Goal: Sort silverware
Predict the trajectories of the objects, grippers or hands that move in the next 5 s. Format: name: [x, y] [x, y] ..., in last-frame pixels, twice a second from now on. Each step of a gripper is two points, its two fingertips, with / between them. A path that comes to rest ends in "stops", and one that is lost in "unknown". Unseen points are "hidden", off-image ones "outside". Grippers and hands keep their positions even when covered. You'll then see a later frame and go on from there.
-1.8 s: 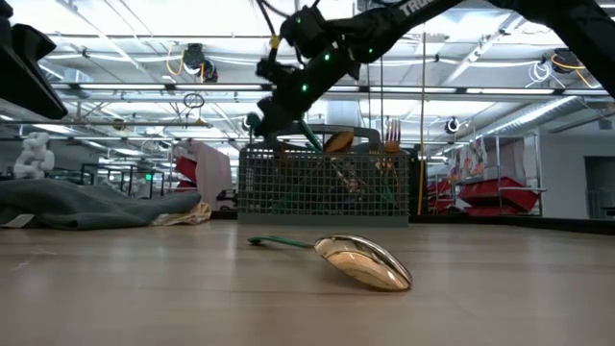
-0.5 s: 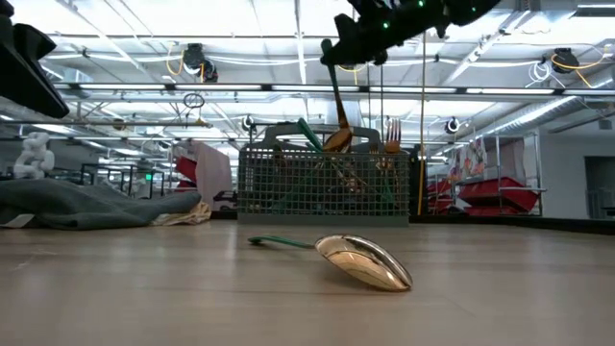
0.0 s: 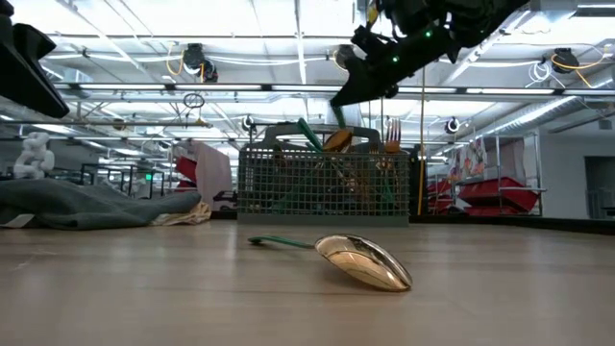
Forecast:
green-handled gold knife: [350, 154] [333, 161] stops
robot's right gripper: [331, 103]/[335, 103] [318, 83]/[328, 83] [293, 126]/[304, 119] [295, 139]/[306, 130] [310, 147]/[314, 144] [299, 131]/[299, 131] [290, 127]/[294, 124] [297, 150]/[304, 144] [303, 142]/[304, 142] [302, 140]/[305, 136] [306, 145]/[312, 139]

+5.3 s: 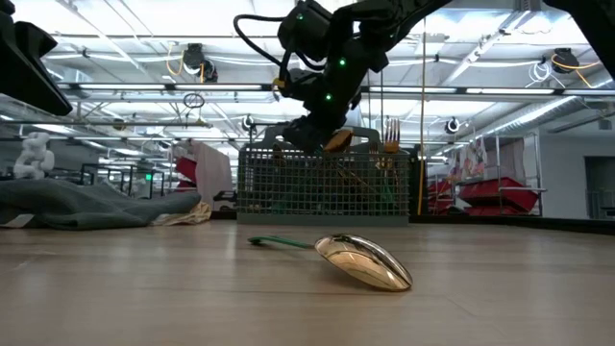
gray cutlery basket: [324, 181] [319, 180] [296, 179] [277, 178] [270, 178] stops
green-handled gold knife: [333, 161] [329, 161] [309, 159] [289, 148] [275, 134] [284, 133] [288, 139] [292, 149] [289, 156] [284, 163] [284, 163]
robot's left gripper: [66, 103]/[61, 103] [66, 103]/[61, 103] [68, 102]/[63, 102] [70, 100]/[66, 100] [71, 100]/[66, 100] [71, 100]/[66, 100] [71, 100]/[66, 100] [71, 100]/[66, 99] [71, 100]/[66, 100] [72, 99]/[68, 99] [81, 93]/[77, 92]
robot's right gripper: [306, 149]/[310, 145] [310, 147]/[310, 147] [289, 122]/[289, 122] [252, 100]/[252, 100] [242, 78]/[242, 78] [259, 84]/[259, 84] [266, 87]/[266, 87] [279, 98]/[279, 98] [283, 92]/[292, 90] [292, 100]/[298, 92] [296, 121]/[300, 115]

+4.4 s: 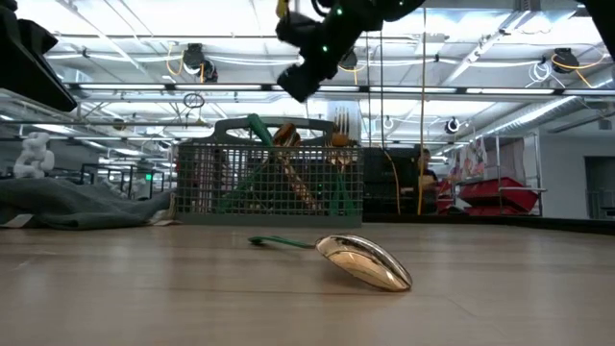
gray cutlery basket: [269, 178] [269, 178] [269, 178] [274, 178] [283, 179] [292, 180] stops
green-handled gold knife: [284, 163] [284, 163] [284, 163] [289, 163] [296, 163] [303, 162] stops
robot's left gripper: [72, 99]/[67, 99] [80, 94]/[76, 93] [84, 91]/[81, 90] [85, 90]/[81, 89] [85, 90]/[81, 89] [85, 90]/[82, 89] stops
robot's right gripper: [293, 92]/[301, 85] [293, 121]/[297, 115] [305, 124]/[306, 122] [311, 130]/[311, 130] [329, 126]/[329, 126] [338, 125]/[338, 125] [329, 84]/[329, 84] [278, 105]/[278, 105] [289, 187]/[289, 187] [309, 192]/[309, 192] [316, 190]/[316, 190]

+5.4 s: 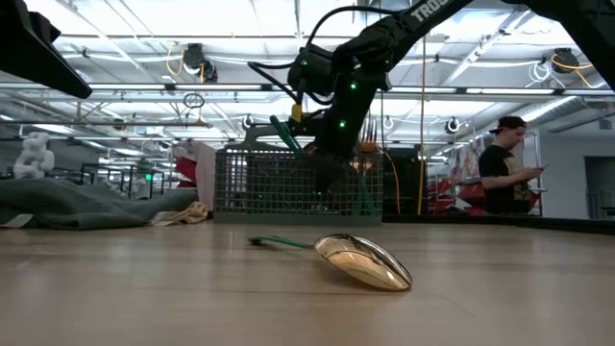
green-handled gold spoon: [344, 259] [344, 259] [344, 259] [344, 259] [349, 254] [364, 217] [362, 123] [343, 90] [332, 95] [318, 126] [302, 156]
robot's right gripper: [317, 190]/[317, 190] [300, 122]/[300, 122] [288, 121]/[293, 138] [287, 203]/[304, 215] [342, 297]/[354, 293] [354, 249]/[354, 249] [365, 119]/[365, 119] [348, 87]/[348, 87] [330, 95]/[330, 95] [321, 123]/[321, 123] [316, 149]/[313, 146]

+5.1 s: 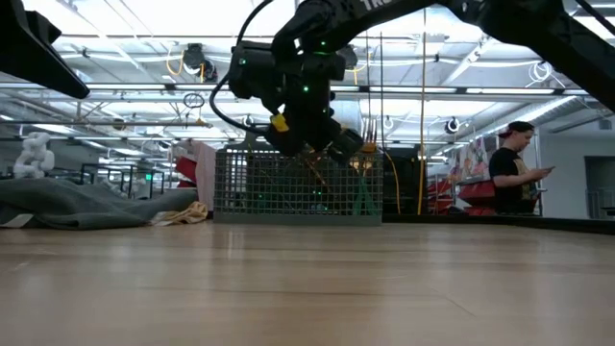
robot's left gripper: [85, 86]/[81, 85] [87, 84]/[83, 83] [133, 10]/[133, 9] outside outside outside outside outside outside stops
robot's right gripper: [317, 149]/[311, 144] [313, 116]/[306, 102] [365, 23]/[367, 23] outside [470, 30]/[468, 39] [474, 76]/[466, 97] outside outside outside outside outside

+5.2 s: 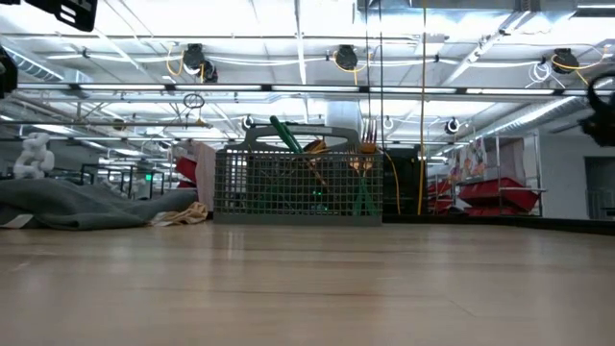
green-handled gold fork: hidden hidden hidden hidden hidden [423, 122] [396, 117] [386, 111] [379, 125] [373, 143] [368, 159]
robot's right gripper: outside outside outside outside [529, 189]/[529, 189] [443, 116]/[443, 116] [392, 122]/[392, 122] [383, 112]/[383, 112] [372, 117]/[372, 117] [378, 126]/[370, 122] [379, 123]/[371, 117]

